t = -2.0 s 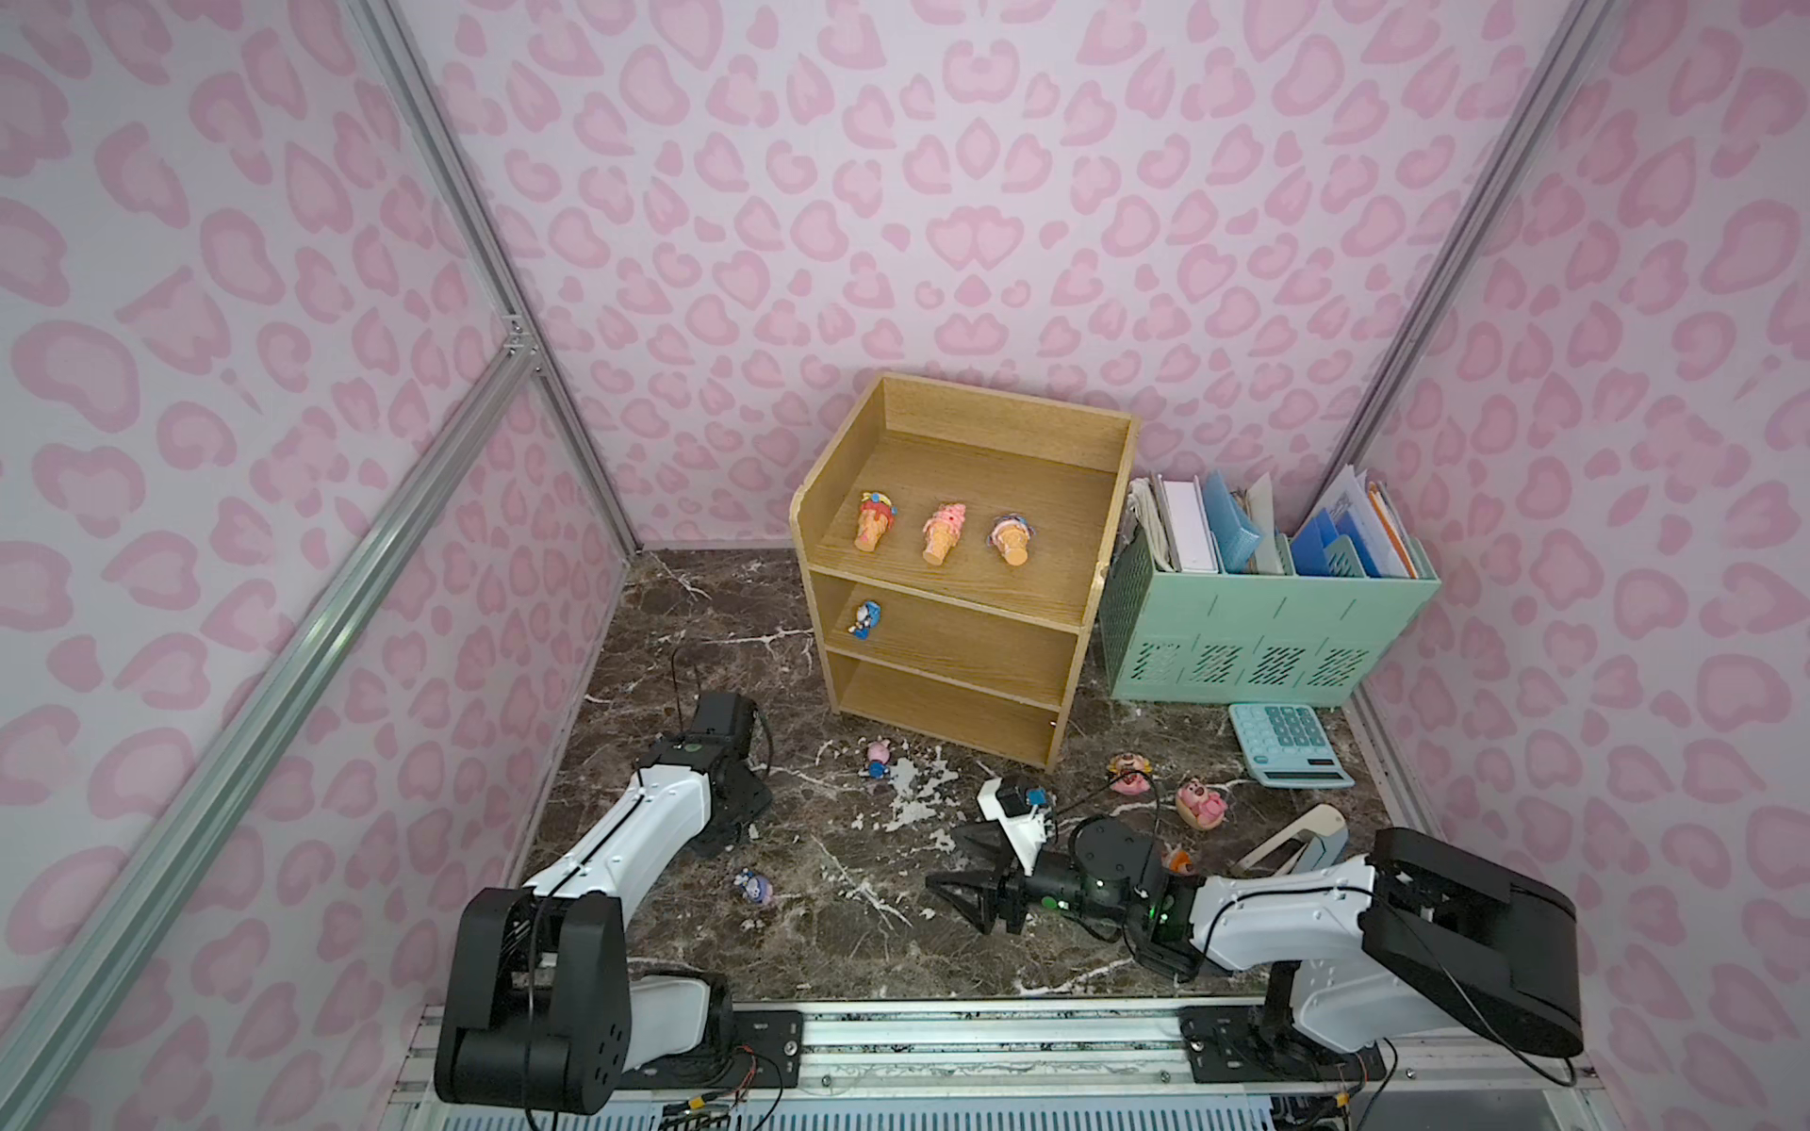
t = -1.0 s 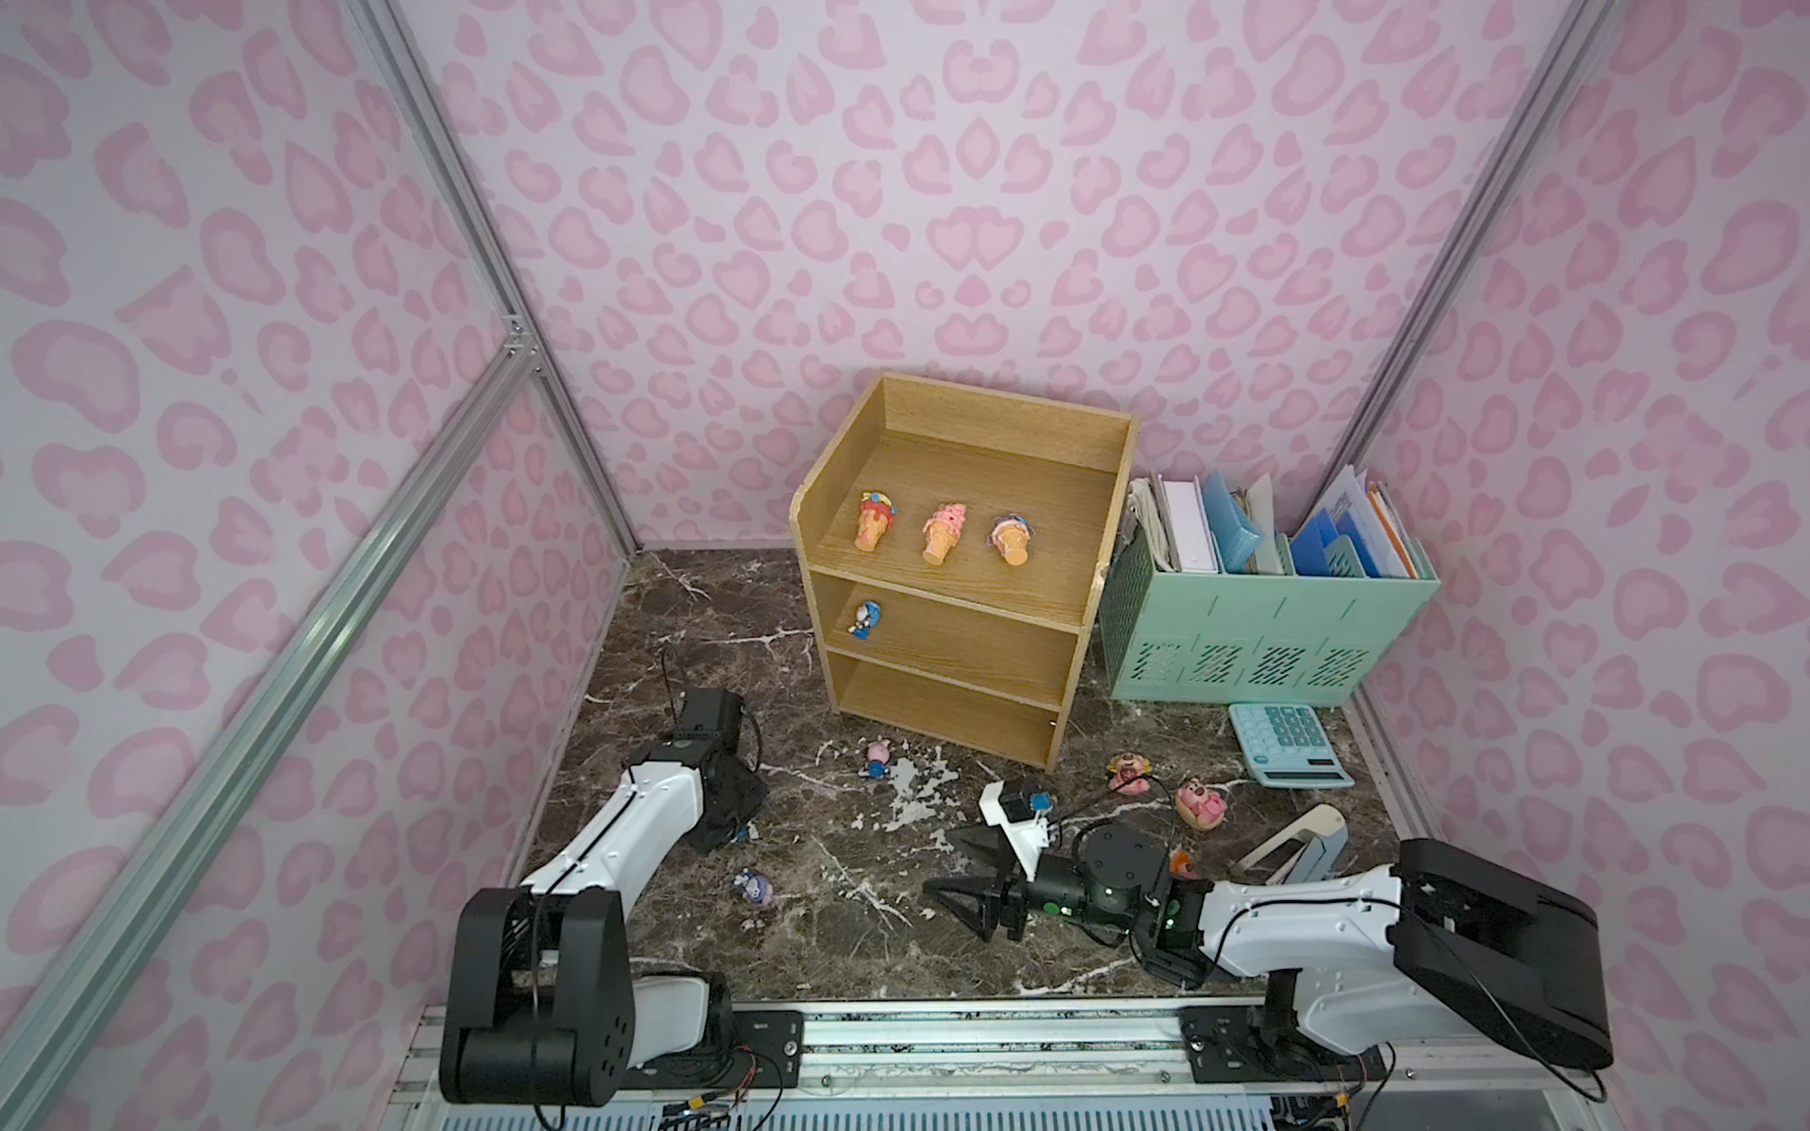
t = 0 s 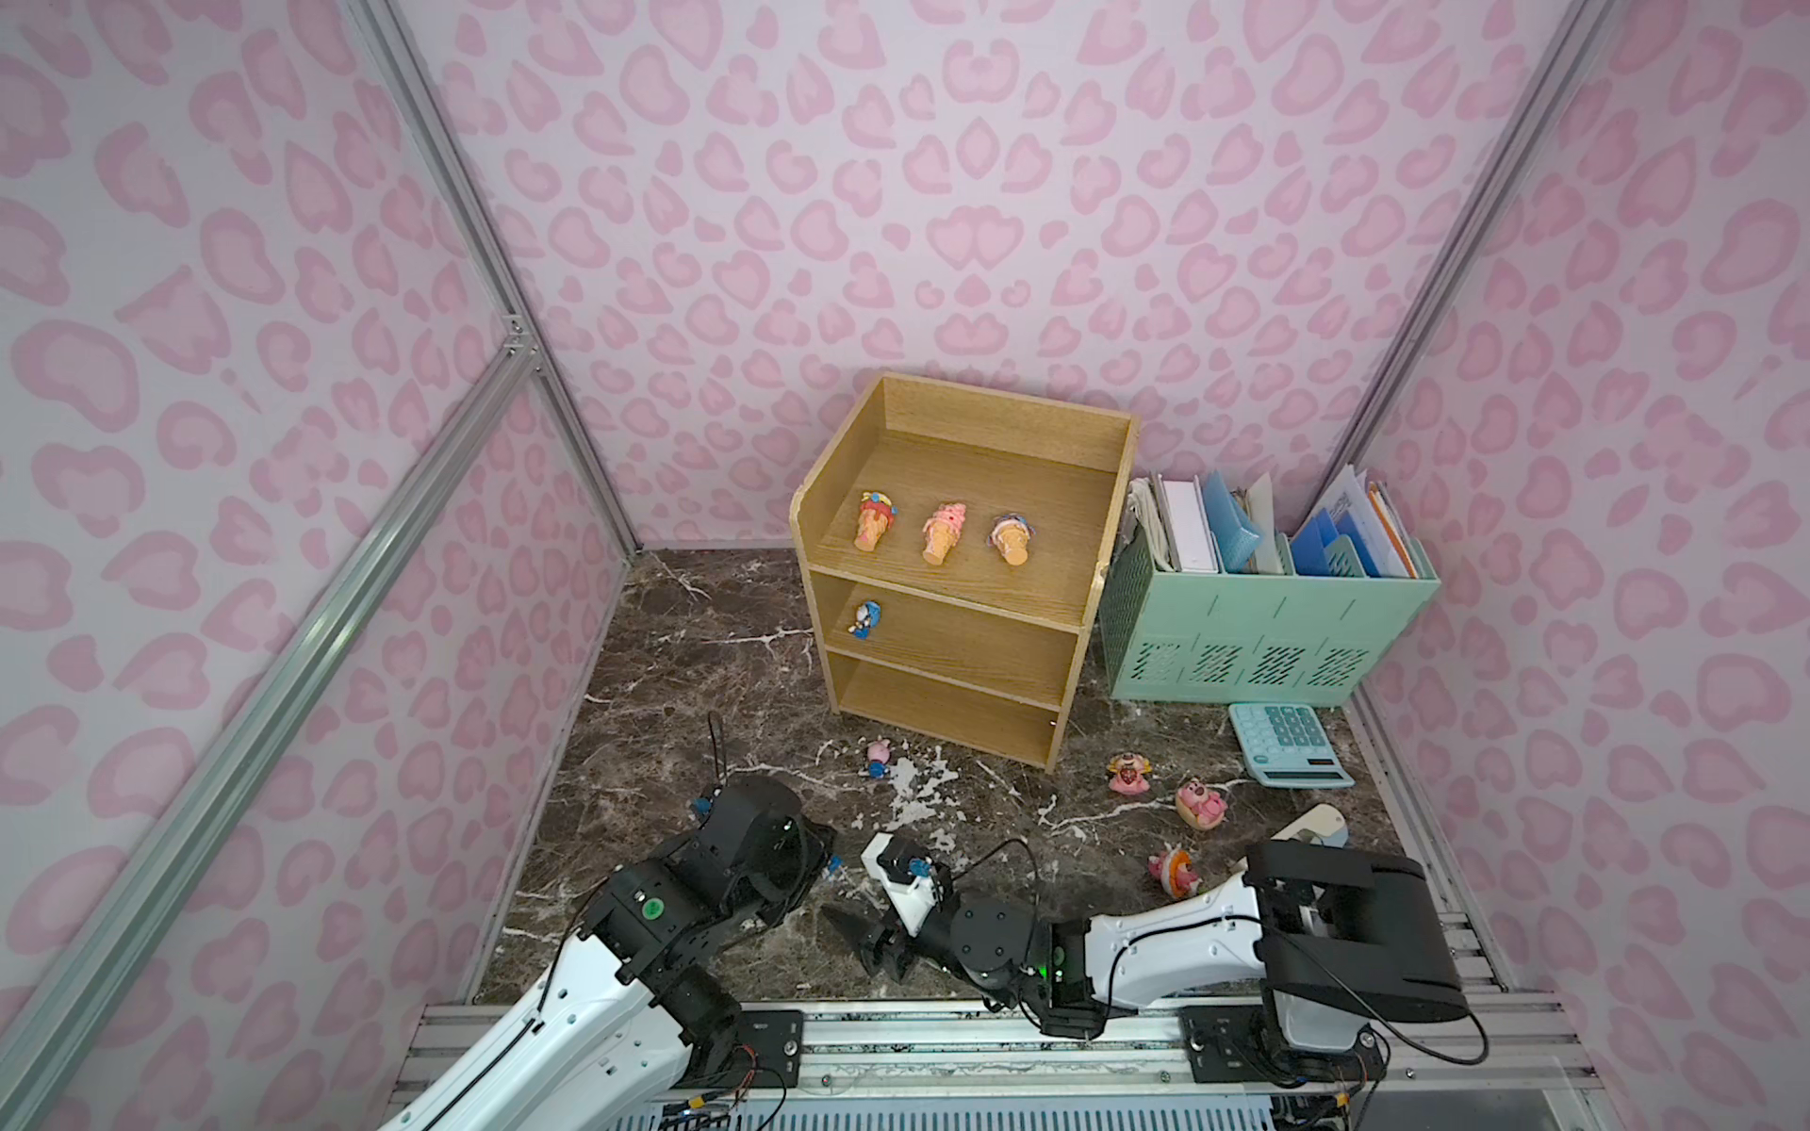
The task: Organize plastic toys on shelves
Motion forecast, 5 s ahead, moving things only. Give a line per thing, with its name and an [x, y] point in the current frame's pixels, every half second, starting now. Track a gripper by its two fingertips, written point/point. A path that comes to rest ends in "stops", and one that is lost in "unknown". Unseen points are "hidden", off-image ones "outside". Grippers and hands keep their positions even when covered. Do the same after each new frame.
blue and white cat figurine: [832, 865] [827, 855] [823, 845] [835, 854] [837, 856] [839, 846] [851, 806] [890, 709] [914, 643] [914, 625] [916, 625]
robot's left gripper: [822, 853]/[833, 834] [824, 849]/[834, 830] [820, 849]/[831, 830] [821, 848]/[832, 829] [822, 848]/[833, 830] [813, 863]/[841, 815] [728, 828]/[774, 772] [706, 835]/[753, 777] stops
robot's right gripper: [825, 906]/[864, 854] [824, 885]/[851, 851] [817, 869]/[840, 841] [818, 869]/[837, 842] [822, 866]/[834, 848] [822, 866]/[834, 848] [851, 825]/[864, 811] [889, 697]/[906, 694] [900, 642]/[917, 644] stops

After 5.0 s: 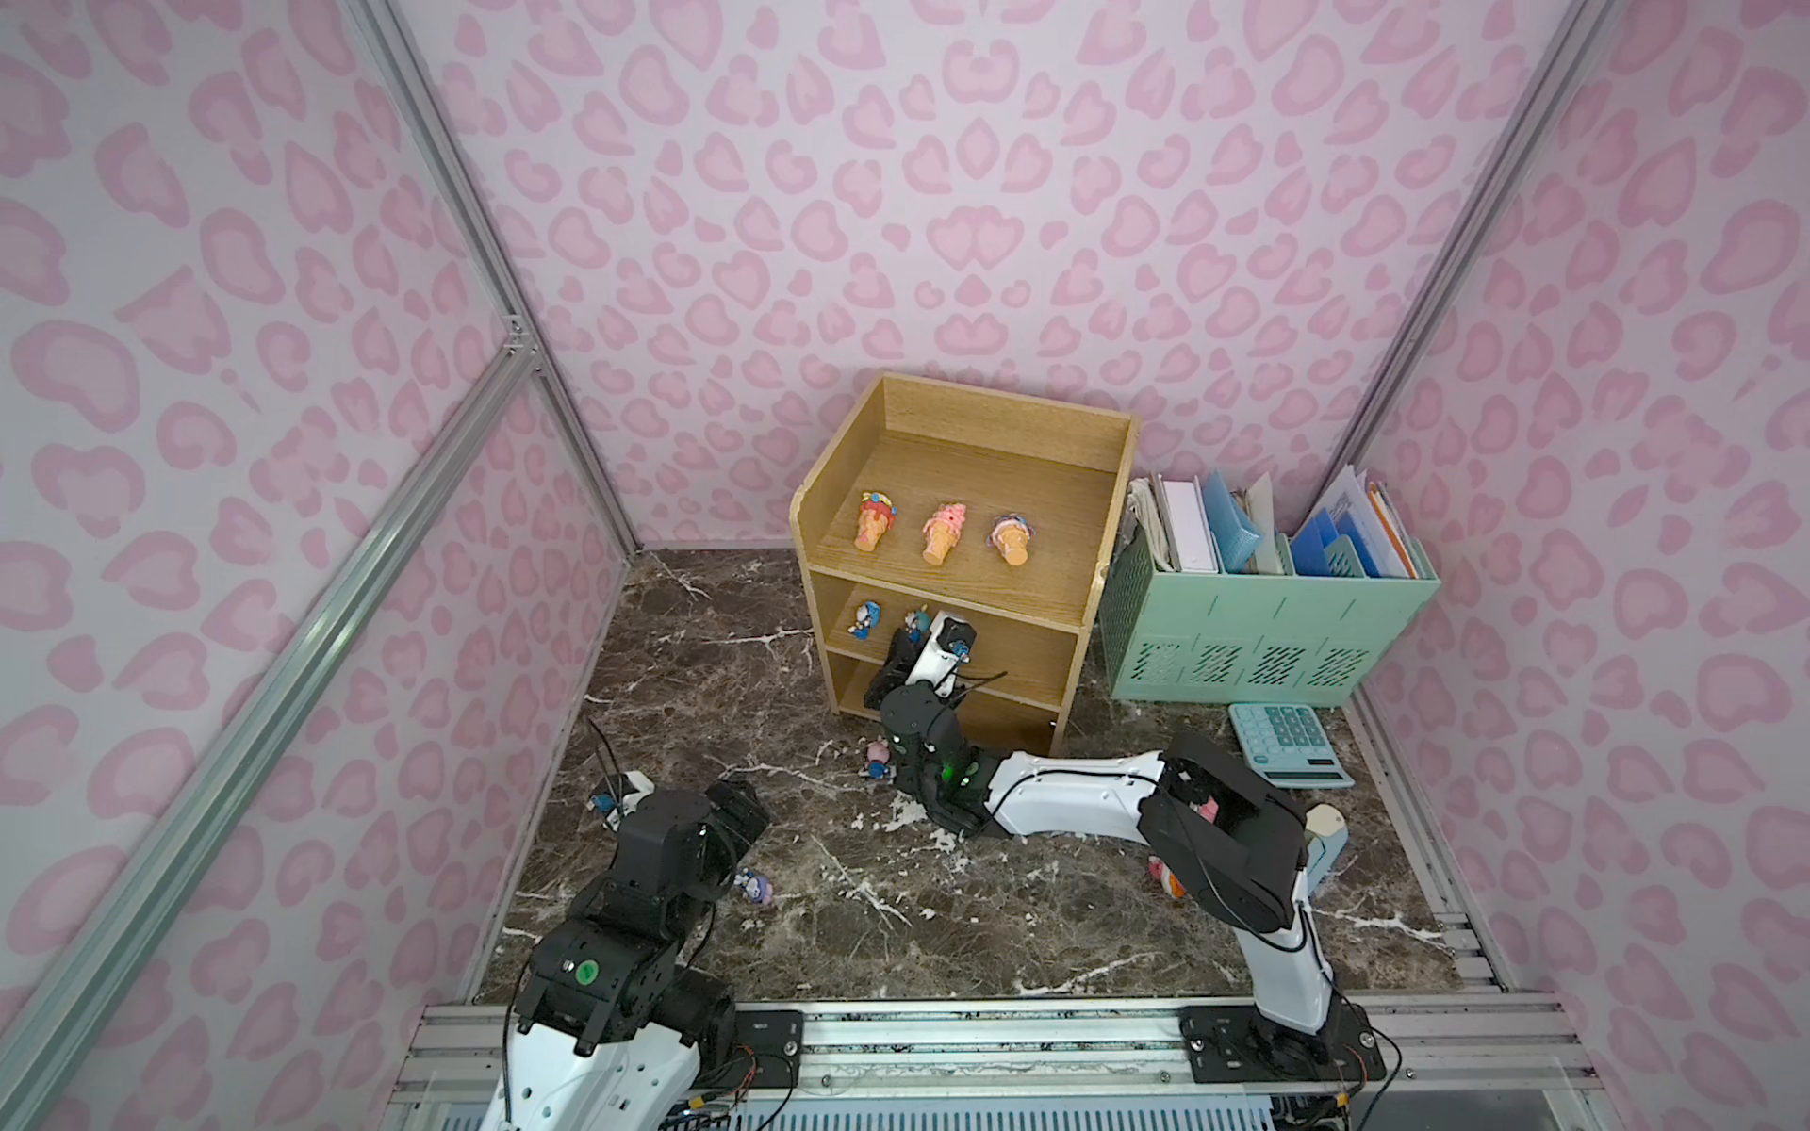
robot's left gripper: [701, 844]/[749, 787] [697, 844]/[745, 786] [685, 844]/[732, 786] [694, 843]/[741, 790] [792, 782]/[826, 753] [821, 706]/[839, 683] [748, 749]/[793, 712] [718, 760]/[771, 722] stops
robot's right gripper: [901, 631]/[919, 636] [895, 636]/[927, 644] [887, 686]/[946, 691] [914, 771]/[968, 749] [948, 770]/[987, 740] [965, 757]/[1000, 728] [900, 713]/[939, 687] [873, 671]/[909, 654] [894, 651]/[927, 639] [892, 636]/[919, 625] [896, 630]/[914, 623]

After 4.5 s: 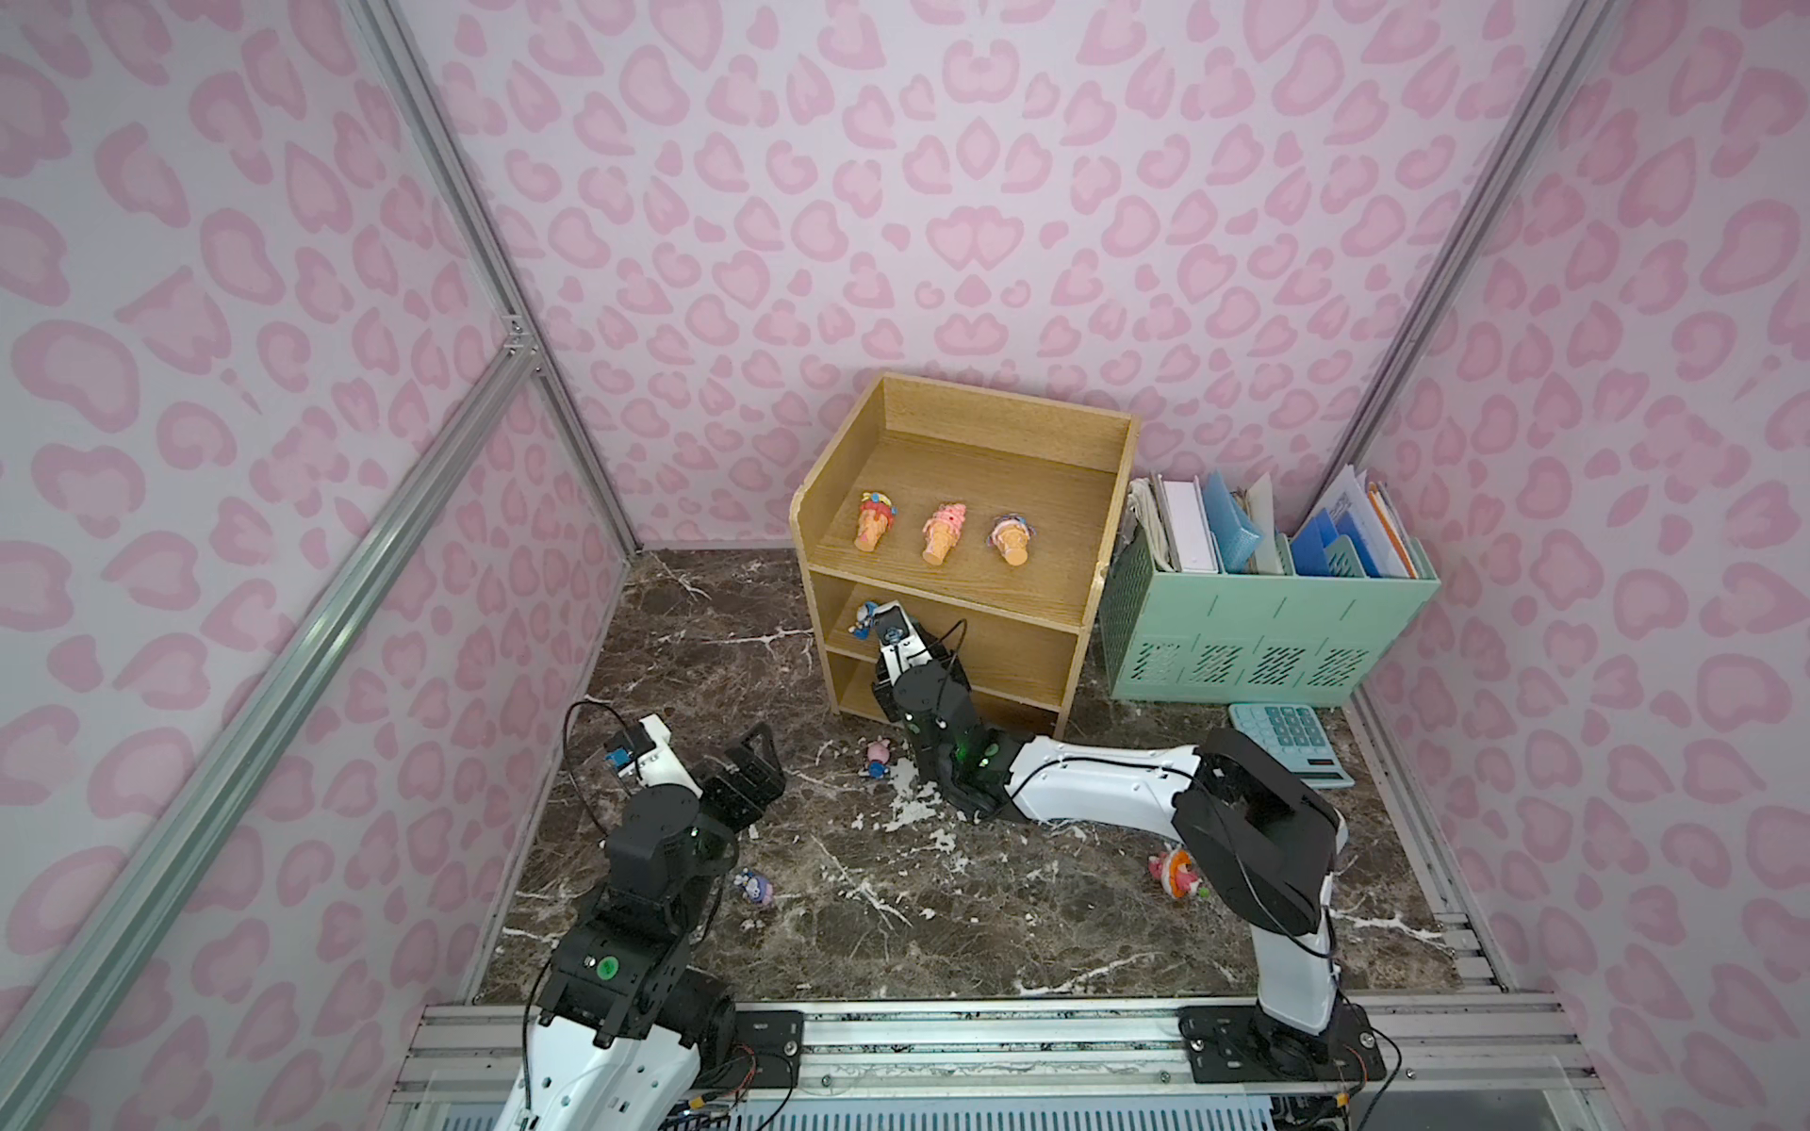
robot's left gripper: [710, 764]/[767, 727] [707, 765]/[764, 727] [705, 764]/[761, 727] [701, 763]/[758, 727] [698, 762]/[755, 726] [688, 766]/[746, 729] [703, 762]/[758, 731] [811, 727]/[830, 699] [854, 675]/[869, 657] [865, 655]/[875, 643] [877, 644]/[890, 630]
robot's right gripper: [892, 636]/[919, 625] [896, 630]/[914, 623] [902, 639]/[921, 635] [897, 637]/[915, 638] [896, 627]/[915, 633] [899, 625]/[923, 639] [905, 648]/[932, 656] [980, 707]/[1005, 698] [1028, 740]/[1049, 726] [1068, 746]/[1089, 733] [1078, 748]/[1099, 735]

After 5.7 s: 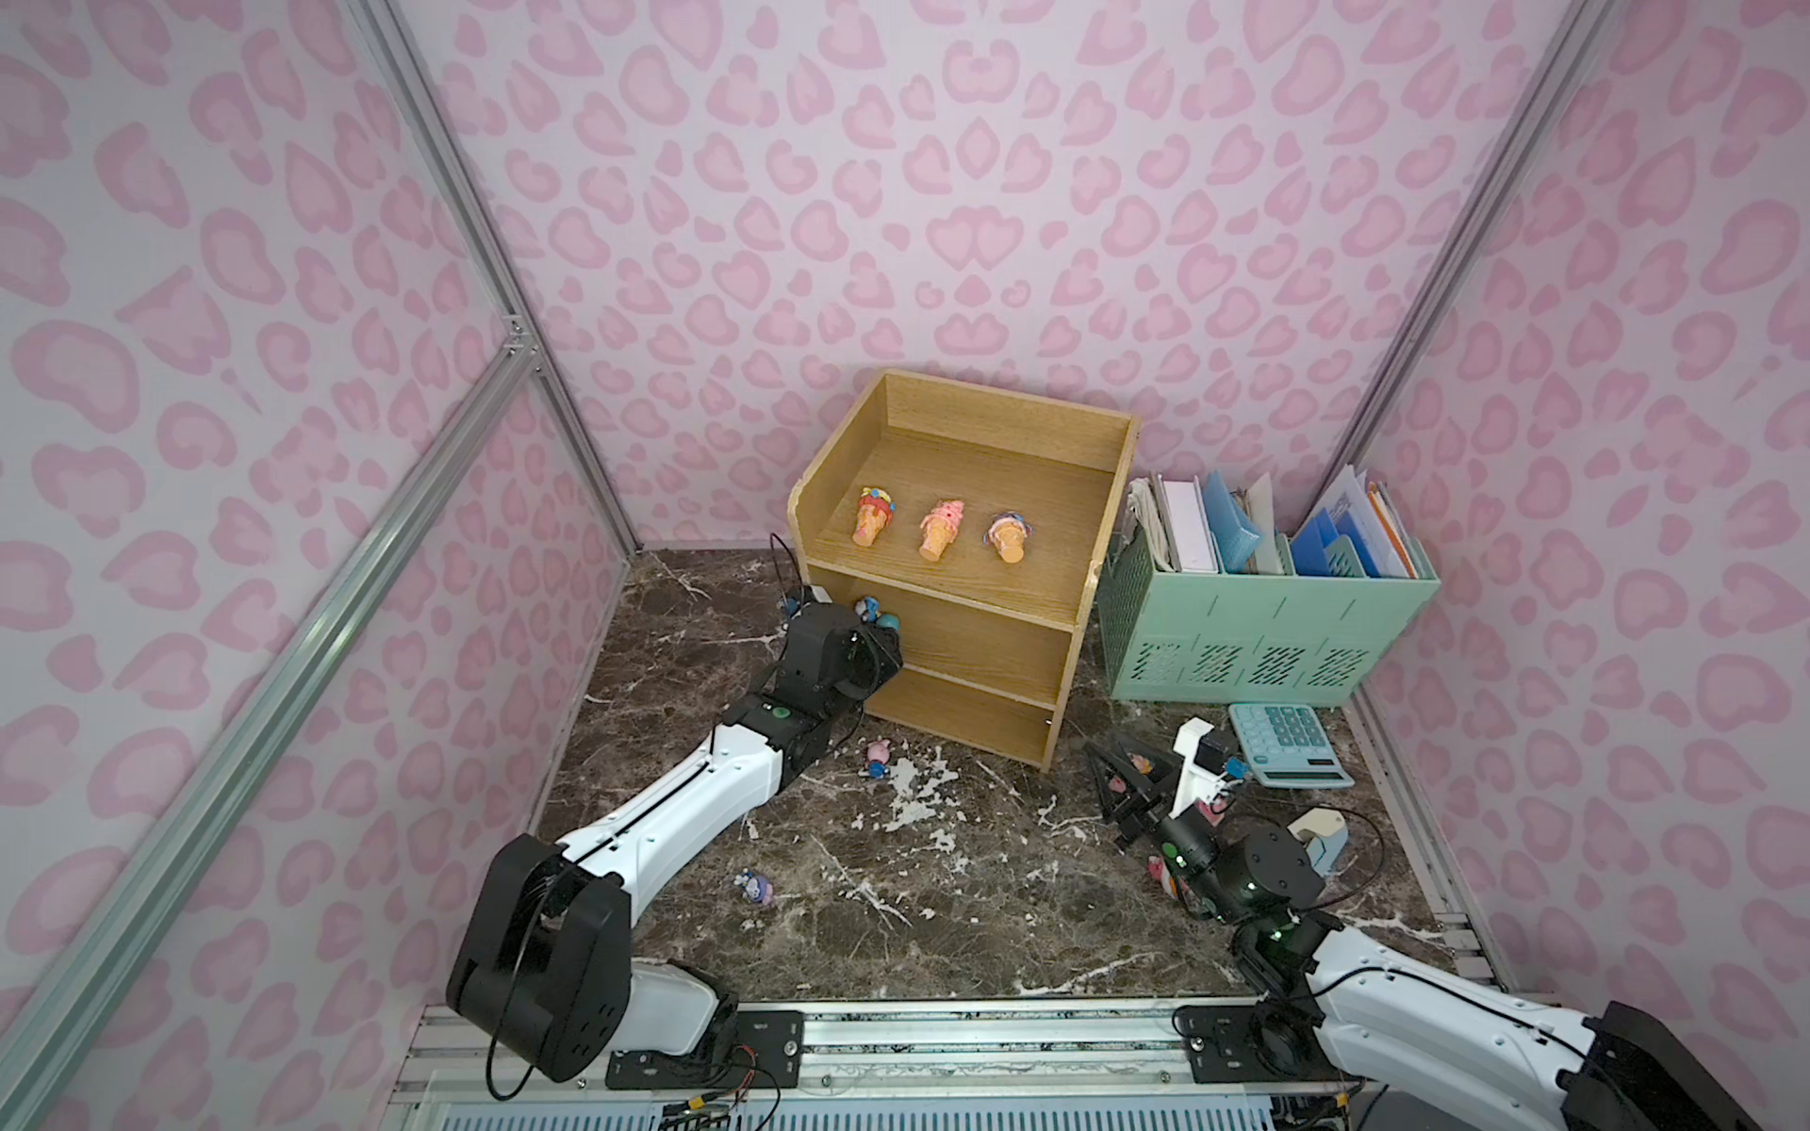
robot's left gripper: [879, 647]/[895, 634] [873, 638]/[892, 623] [876, 640]/[896, 627] [877, 635]/[894, 625] [872, 649]/[890, 643] [884, 655]/[903, 651] [803, 661]/[839, 648] [734, 711]/[791, 674] [723, 745]/[781, 708] [705, 748]/[765, 712] [699, 749]/[759, 712]
robot's right gripper: [1088, 744]/[1108, 732] [1090, 746]/[1110, 733] [1095, 745]/[1115, 733] [1103, 748]/[1124, 736] [1109, 748]/[1129, 736] [1113, 750]/[1134, 739] [1086, 758]/[1107, 742] [927, 732]/[958, 696] [863, 653]/[903, 629] [861, 626]/[897, 611] [864, 613]/[893, 603]

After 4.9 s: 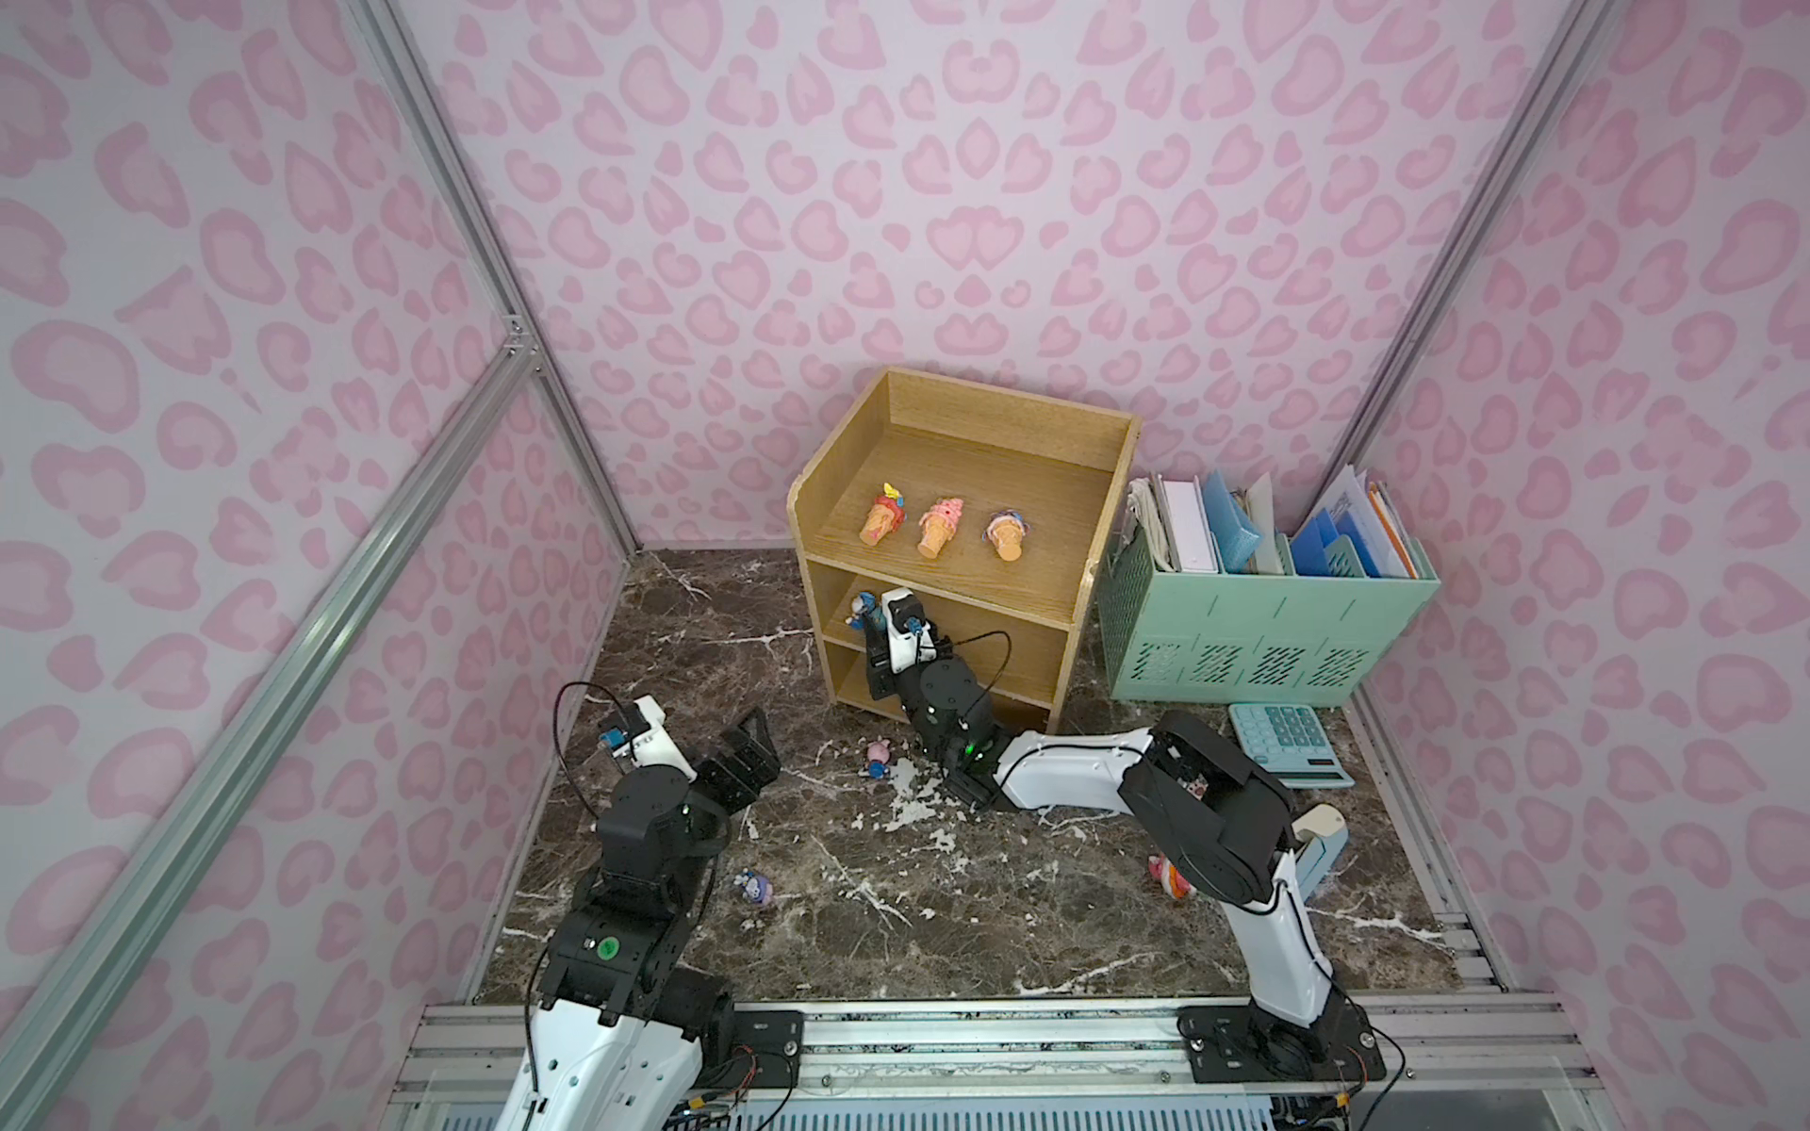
blue and white cat figurine: [877, 616] [877, 616] [914, 642] [944, 687] [1005, 732] [1044, 752] [1047, 756] [1043, 758] [1039, 760] [1012, 737] [940, 670]
robot's left gripper: [700, 748]/[760, 711] [696, 753]/[757, 716] [726, 739]/[785, 712] [823, 720]/[867, 725] [912, 742]/[951, 804] [993, 728]/[1032, 791] [1027, 740]/[1056, 793] [1035, 750]/[1057, 792] [1034, 759]/[1050, 791] [1025, 760]/[1038, 784] [925, 676]/[941, 688]
robot's right gripper: [864, 614]/[894, 604] [870, 612]/[886, 606] [895, 635]/[914, 628] [935, 683]/[949, 672] [1019, 716]/[1023, 705] [1055, 744]/[1056, 734] [1061, 742]/[1062, 733] [1054, 744]/[1054, 735] [1049, 747]/[1050, 737] [1059, 750]/[1060, 731] [1171, 740]/[1176, 723]

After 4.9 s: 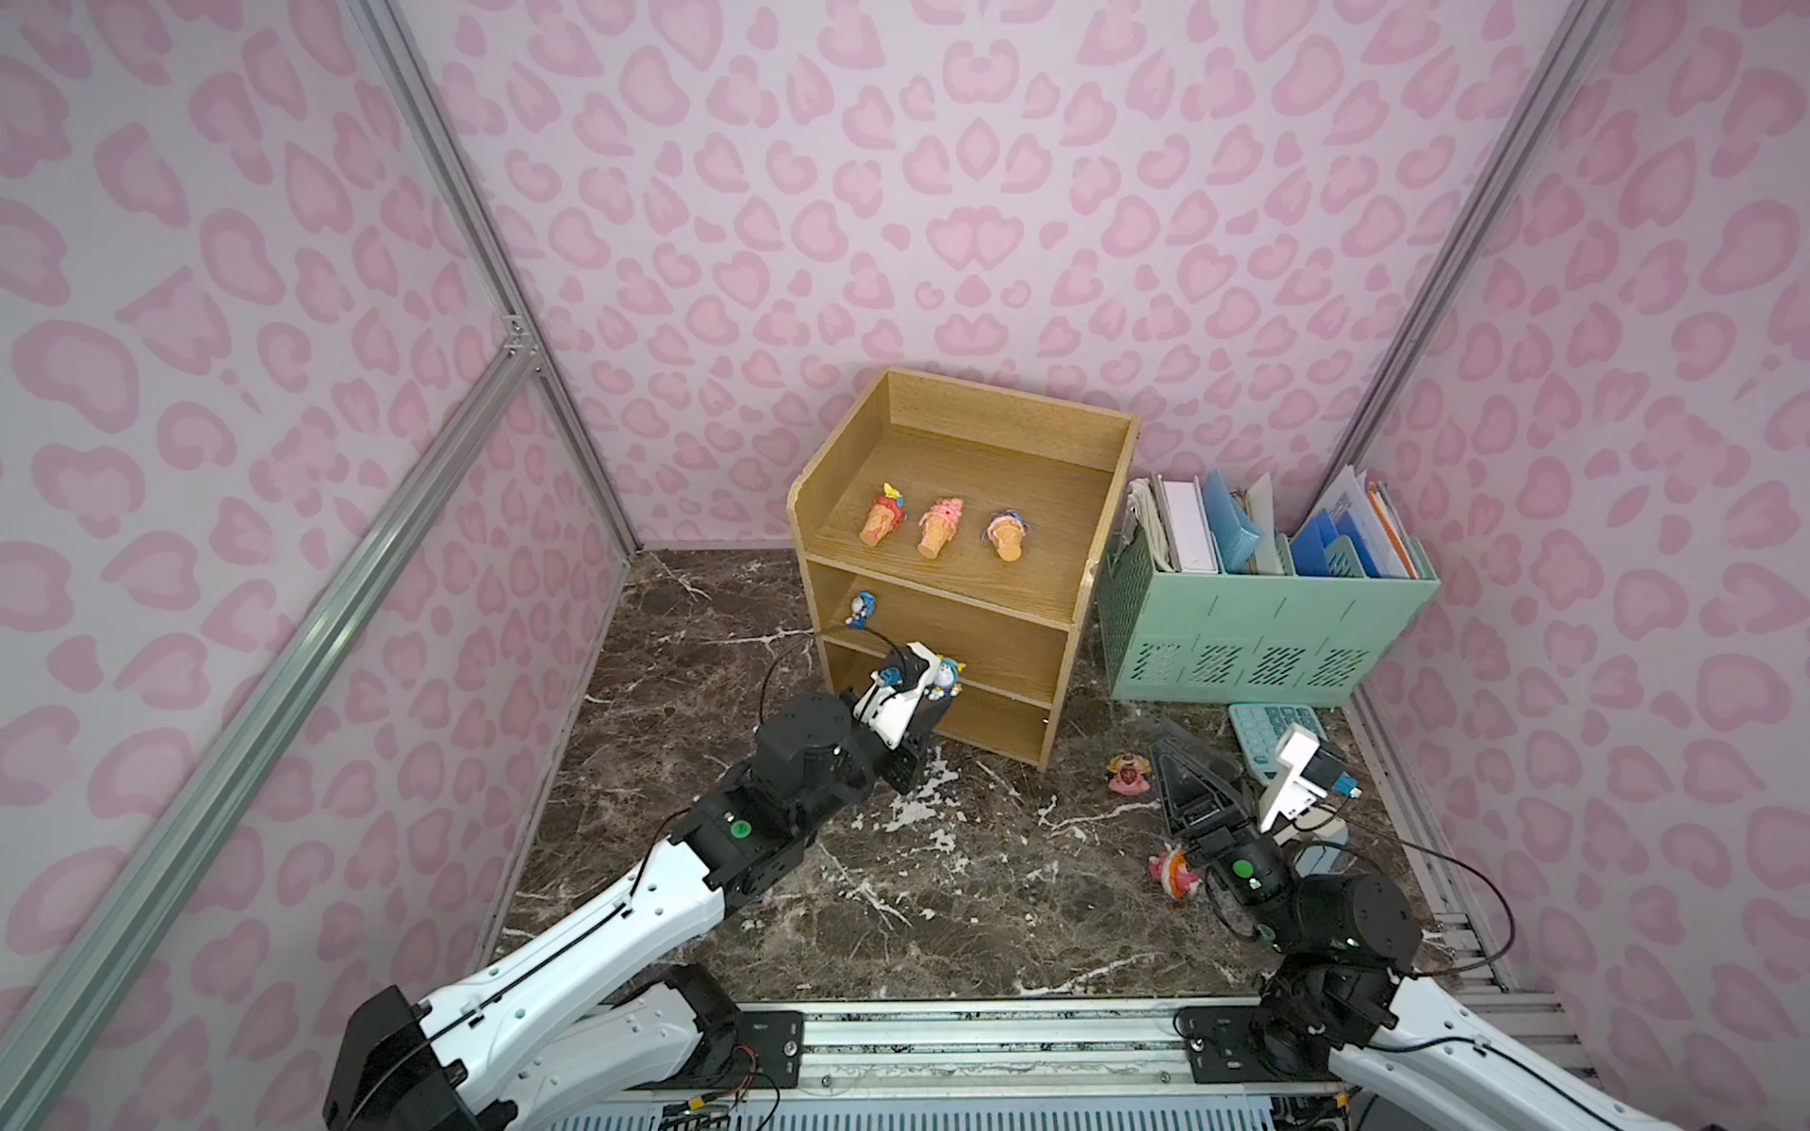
blue and white cat figurine: [945, 676] [917, 640] [903, 634] stops
robot's left gripper: [933, 686]/[950, 700] [913, 653]/[928, 663] [892, 644]/[909, 651] [888, 635]/[907, 644] [884, 629]/[915, 643] [849, 640]/[891, 653] [869, 659]/[877, 654] [877, 649]/[878, 648] [889, 642]/[891, 640] stops

